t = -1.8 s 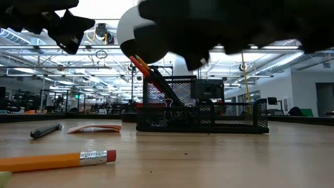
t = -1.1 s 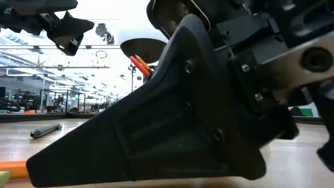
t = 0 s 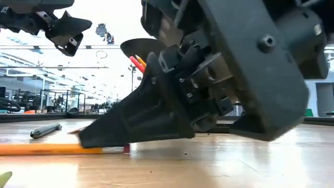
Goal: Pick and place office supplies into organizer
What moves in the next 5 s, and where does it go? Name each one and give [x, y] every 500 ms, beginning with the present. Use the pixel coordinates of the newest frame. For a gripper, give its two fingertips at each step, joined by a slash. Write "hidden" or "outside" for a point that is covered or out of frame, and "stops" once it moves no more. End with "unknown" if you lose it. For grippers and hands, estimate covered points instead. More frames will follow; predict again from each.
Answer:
orange pencil: [31, 149] [55, 141] [55, 142] [53, 142] [52, 143] [68, 127] [83, 111] [84, 80] [84, 49] [85, 23] [90, 23]
robot's left gripper: [90, 23]/[72, 2] [90, 23]/[72, 2] [90, 22]/[72, 1] [90, 22]/[72, 0] [90, 22]/[72, 0] [90, 22]/[72, 0] [90, 21]/outside [88, 21]/outside [65, 16]/outside [68, 27]/[39, 2] [67, 30]/[39, 5]
robot's right gripper: [102, 160]/[102, 160] [141, 177]/[143, 174] outside outside outside outside/[147, 187] [134, 113]/[135, 113] [123, 79]/[123, 79] [125, 45]/[125, 45] [128, 31]/[129, 31] [129, 34]/[129, 34]

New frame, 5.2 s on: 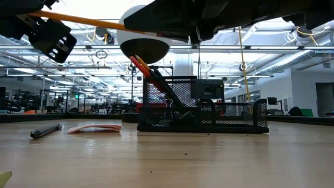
orange pencil: [92, 22] [95, 19] [98, 21] [101, 17] [115, 7] [143, 12] [154, 42] [161, 77] [163, 81] stops
robot's left gripper: [67, 31]/[39, 6] [71, 33]/[45, 10] [66, 26]/[52, 13] [65, 19]/[61, 16] [83, 11]/[80, 8] [118, 15]/[116, 12] [128, 15]/[127, 13] [137, 53]/[136, 52] [149, 54]/[147, 50] outside outside
robot's right gripper: [129, 28]/[129, 29] [128, 25]/[129, 25] [128, 25]/[129, 26] [128, 24]/[129, 24] outside outside outside outside outside outside outside

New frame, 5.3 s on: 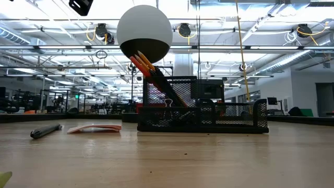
robot's left gripper: outside outside outside outside outside [51, 20]/[23, 10] [74, 28]/[44, 22] [95, 64]/[67, 63] [63, 70]/[29, 72] [3, 99]/outside outside
robot's right gripper: outside outside outside outside outside outside outside outside/[238, 6] outside/[238, 7] outside/[238, 7] outside/[238, 14]

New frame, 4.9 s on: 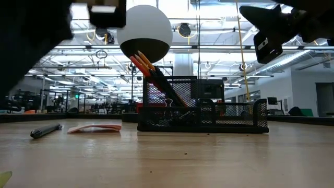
yellow eraser: [2, 179] [2, 179] [2, 179] hidden hidden hidden [146, 118] [154, 105] [165, 90] [175, 74] [170, 95]
robot's left gripper: outside [5, 84]/outside [32, 99]/outside [12, 161]/outside outside outside [109, 137]/[99, 139] [171, 106]/[169, 107] [165, 110]/[164, 110] [173, 75]/[172, 75] [170, 97]/[167, 99]
robot's right gripper: outside/[238, 12] [251, 2]/[239, 19] [251, 3]/[239, 20] [251, 4]/[239, 21] [251, 4]/[239, 21] [251, 4]/[239, 21] [251, 4]/[239, 21] [251, 4]/[239, 21] [251, 5]/[239, 21] [251, 5]/[239, 22] [251, 12]/[239, 28]

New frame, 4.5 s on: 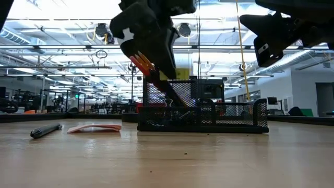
orange pencil: [164, 83] hidden hidden [160, 88] stops
yellow eraser: [175, 74] [170, 95] [168, 107] [166, 116] stops
black mesh desk organizer: [202, 107] [198, 107] [196, 107] stops
robot's left gripper: [173, 75]/[172, 75] [170, 97]/[167, 99] [166, 101]/[160, 103] [168, 63]/[163, 62] [121, 65]/[114, 64] [106, 87]/[101, 89] [97, 76]/[88, 77] [100, 70]/[93, 67] [98, 71]/[90, 69] [96, 81]/[90, 77] [102, 117]/[97, 122]
robot's right gripper: [251, 5]/[239, 22] [251, 12]/[239, 28] [251, 13]/[239, 28] [251, 13]/[239, 28] [251, 13]/[239, 28] [251, 13]/[239, 28] [251, 13]/[239, 29] [247, 11]/[236, 25] [273, 54]/[264, 61] [266, 53]/[260, 58] [266, 53]/[260, 58]

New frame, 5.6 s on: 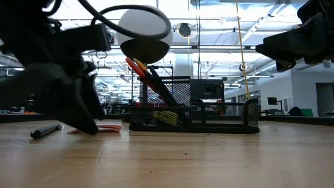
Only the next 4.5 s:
pink sticky notes: [94, 128] [84, 120] [74, 112] [78, 101] [137, 82] [197, 62] [213, 71] [219, 86] [225, 105] [227, 121]
black pen: [46, 131] [33, 130] [21, 129] [10, 129] stops
robot's left gripper: [103, 120]/[95, 134] [96, 133]/[94, 143] [88, 137]/[88, 138] [90, 63]/[90, 63] [170, 22]/[170, 22] [211, 28]/[211, 28] [220, 47]/[220, 47] [224, 69]/[224, 69] [222, 69]/[223, 69] [216, 68]/[224, 67]

